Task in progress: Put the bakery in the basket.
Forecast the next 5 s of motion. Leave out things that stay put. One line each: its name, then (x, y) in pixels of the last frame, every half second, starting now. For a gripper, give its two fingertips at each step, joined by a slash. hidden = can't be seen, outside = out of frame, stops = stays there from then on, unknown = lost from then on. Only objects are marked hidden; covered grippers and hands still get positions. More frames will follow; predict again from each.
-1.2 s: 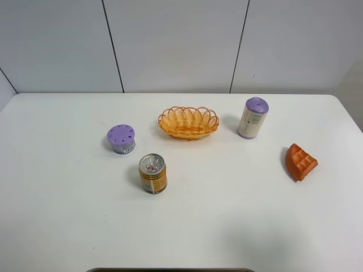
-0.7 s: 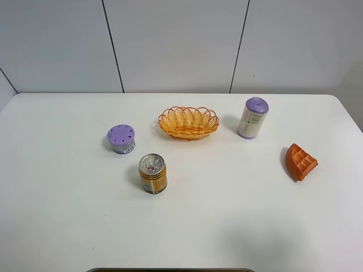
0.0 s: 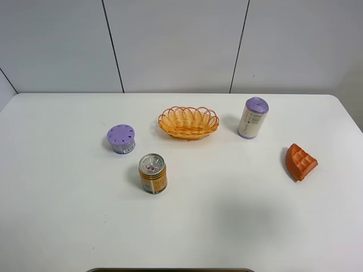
orange-brown waffle wedge: (300, 162) (300, 162) (300, 162) (300, 162) (300, 162) (300, 162) (299, 162) (298, 162) (301, 161) (308, 139) (276, 100)
black robot gripper: outside (336, 119)/(362, 111) (317, 134)/(359, 125) (301, 147)/(342, 138) (288, 154)/(324, 146) (282, 162)/(317, 153) (281, 168)/(312, 159) (283, 169)/(310, 161) (286, 167)/(313, 159) (291, 144)/(321, 135) (258, 105)/(288, 95)

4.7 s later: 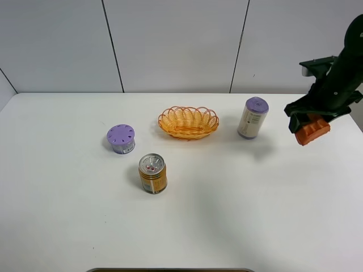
orange-brown waffle wedge: (311, 128) (256, 87) (216, 103) (195, 112) (191, 118) stops
black robot gripper: (293, 133)/(324, 124) (239, 91)/(269, 82) (202, 105)/(227, 98) (183, 115)/(205, 108) (180, 120)/(205, 112) (196, 109)/(230, 98) (229, 85)/(274, 71) (261, 60)/(318, 43) outside outside outside

